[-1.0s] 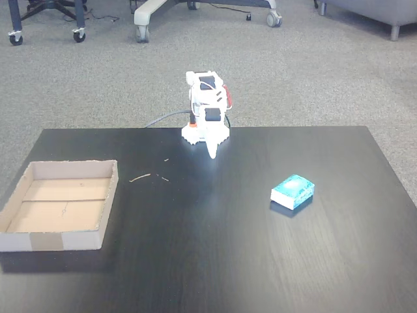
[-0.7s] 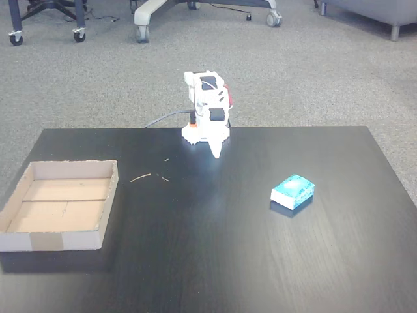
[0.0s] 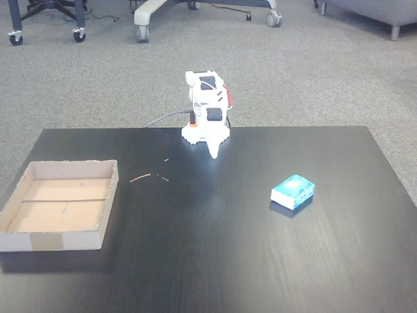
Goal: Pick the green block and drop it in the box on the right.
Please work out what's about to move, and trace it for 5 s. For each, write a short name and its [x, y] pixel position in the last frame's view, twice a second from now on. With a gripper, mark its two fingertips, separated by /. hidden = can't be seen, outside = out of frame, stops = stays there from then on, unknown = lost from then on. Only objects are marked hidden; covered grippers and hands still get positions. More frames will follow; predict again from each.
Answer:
green and white block: [293, 192] [294, 193] [295, 193] [249, 155] [171, 89] [109, 114] [59, 198] stops
white robot gripper: [214, 158]/[215, 156] [243, 170]/[261, 171] [272, 183]/[307, 186] [237, 149]/[273, 155] [158, 86]/[185, 94] [102, 97]/[120, 106] [61, 158]/[70, 167] [192, 134]/[194, 133] [218, 157]/[220, 156] stops

